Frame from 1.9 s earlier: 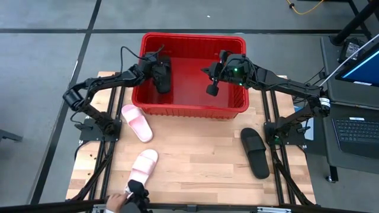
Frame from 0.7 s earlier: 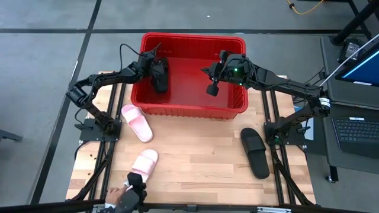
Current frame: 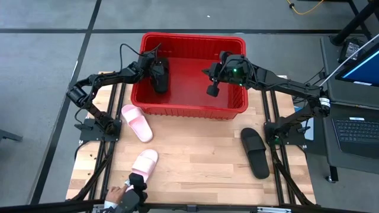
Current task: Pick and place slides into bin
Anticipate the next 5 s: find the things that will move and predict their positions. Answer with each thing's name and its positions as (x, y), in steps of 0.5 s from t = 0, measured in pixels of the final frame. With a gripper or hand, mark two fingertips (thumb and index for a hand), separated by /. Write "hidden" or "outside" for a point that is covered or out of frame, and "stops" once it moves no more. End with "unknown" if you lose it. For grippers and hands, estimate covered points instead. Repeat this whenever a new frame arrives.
human hand: (127, 186)/(130, 192) (127, 185)/(130, 192) (121, 193)/(125, 197) outside outside outside outside outside outside outside outside
robot's left gripper: (161, 66)/(161, 67) (161, 65)/(161, 68) (160, 59)/(161, 63) (162, 55)/(163, 58) (163, 73)/(163, 73) (167, 99)/(167, 99) (173, 111)/(173, 111) (179, 125)/(179, 125) (182, 129)/(182, 130) stops
robot's right gripper: (202, 71)/(202, 71) (202, 72)/(202, 71) (202, 72)/(202, 72) (201, 68)/(202, 68) (205, 75)/(205, 75) (208, 111)/(208, 111) (225, 132)/(225, 132) (248, 150)/(248, 150) (261, 159)/(261, 159) (263, 157)/(263, 155) (260, 156)/(261, 155)

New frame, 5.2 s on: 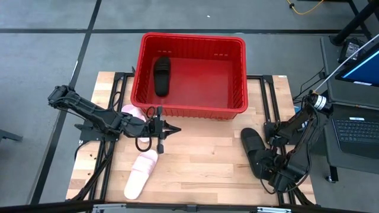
black slide sandal: (255, 153) (255, 153) (255, 153) (255, 153) (254, 154) (249, 158) (240, 152) (229, 144) (219, 133) (210, 113) (208, 102)
robot's left gripper: (181, 129)/(181, 130) (181, 130)/(181, 130) (181, 130)/(181, 130) (181, 130)/(181, 130) (181, 130)/(181, 130) (180, 130)/(180, 130) (181, 131)/(181, 132) (183, 135)/(183, 135) (186, 135)/(186, 135) (196, 115)/(196, 115) (202, 108)/(203, 111)
robot's right gripper: (260, 156)/(261, 154) (261, 159)/(262, 156) (262, 157)/(264, 150) (261, 150)/(264, 144) (261, 148)/(264, 144) (256, 150)/(257, 149) (248, 153)/(248, 152) (235, 144)/(235, 143) (226, 118)/(227, 118) (219, 101)/(220, 100) (220, 91)/(220, 91)

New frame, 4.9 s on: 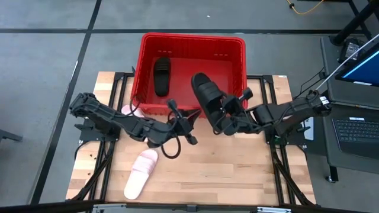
black slide sandal: (209, 102) (206, 100) (205, 97) (204, 95) (203, 93) (203, 92) (203, 90) (201, 80) (198, 71) (190, 71) (185, 66)
robot's left gripper: (200, 108)/(201, 110) (203, 99)/(206, 105) (205, 95)/(208, 101) (202, 88)/(205, 93) (200, 84)/(203, 90) (200, 82)/(201, 86) (201, 84)/(201, 84) (197, 74)/(197, 74) (194, 60)/(195, 61) (186, 58)/(186, 58) (183, 54)/(183, 54)
robot's right gripper: (220, 92)/(221, 92) (218, 89)/(218, 89) (216, 88)/(217, 88) (215, 87)/(215, 87) (214, 88)/(214, 88) (213, 89)/(213, 88) (212, 89)/(213, 89) (206, 97)/(209, 93) (206, 92)/(206, 91) (206, 83)/(206, 83) (208, 84)/(208, 83)

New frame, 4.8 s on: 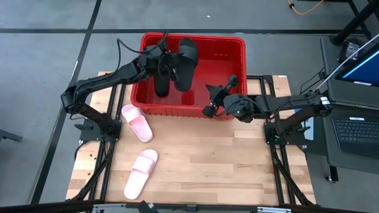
black slide sandal: (186, 64) (183, 67) (181, 70) (180, 70) (180, 70) (180, 72) (181, 73) stops
human hand: outside outside (145, 195)/(150, 199) (145, 188)/(151, 192) (145, 186)/(151, 190) (146, 185)/(151, 189) (147, 184)/(152, 188) (147, 184)/(152, 188) (147, 184)/(152, 189) (147, 185)/(152, 190) (144, 192)/(149, 197)
robot's left gripper: (184, 55)/(184, 55) (179, 58)/(179, 58) (180, 61)/(180, 61) (178, 61)/(178, 61) (178, 60)/(178, 61) (180, 63)/(180, 64) (179, 64)/(179, 64) (178, 65)/(178, 65) stops
robot's right gripper: (206, 85)/(206, 85) (210, 83)/(211, 82) (212, 78)/(212, 78) stops

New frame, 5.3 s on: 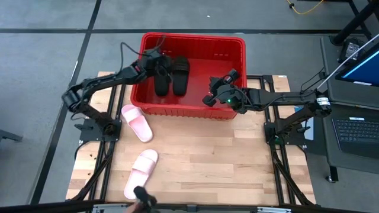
robot's left gripper: (175, 59)/(176, 63) (168, 69)/(168, 69) (165, 97)/(165, 97) (166, 120)/(166, 120) (169, 154)/(169, 154) (162, 171)/(162, 171) (147, 169)/(147, 169) (146, 168)/(147, 173) (143, 167)/(143, 175) (139, 168)/(140, 175) (135, 169)/(136, 177)
robot's right gripper: (210, 78)/(210, 78) (198, 80)/(199, 80) (192, 95)/(192, 95) (192, 124)/(192, 124) (200, 152)/(200, 152) (206, 156)/(206, 156) (206, 152)/(206, 152) (202, 150)/(203, 150) stops

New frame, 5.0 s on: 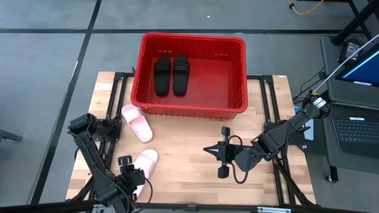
pink slide sandal: (141, 174) (141, 174) (141, 174) (141, 174) (142, 175) (142, 179) (147, 171) (163, 154) (176, 127) (187, 99) (198, 78)
robot's left gripper: (135, 169)/(136, 177) (128, 171)/(131, 178) (131, 164)/(133, 170) (133, 162)/(135, 167) (138, 168)/(139, 170) (139, 166)/(139, 166) (143, 157)/(143, 157) (157, 142)/(157, 142) (166, 113)/(166, 113) (176, 91)/(176, 91) (189, 68)/(189, 68)
robot's right gripper: (204, 150)/(204, 150) (206, 156)/(206, 155) (206, 156)/(206, 156) (206, 155)/(206, 155) (201, 145)/(201, 145) (199, 142)/(199, 142) (198, 142)/(198, 142) (196, 143)/(197, 142) (199, 126)/(199, 126) (213, 105)/(214, 104) (225, 95)/(225, 95)

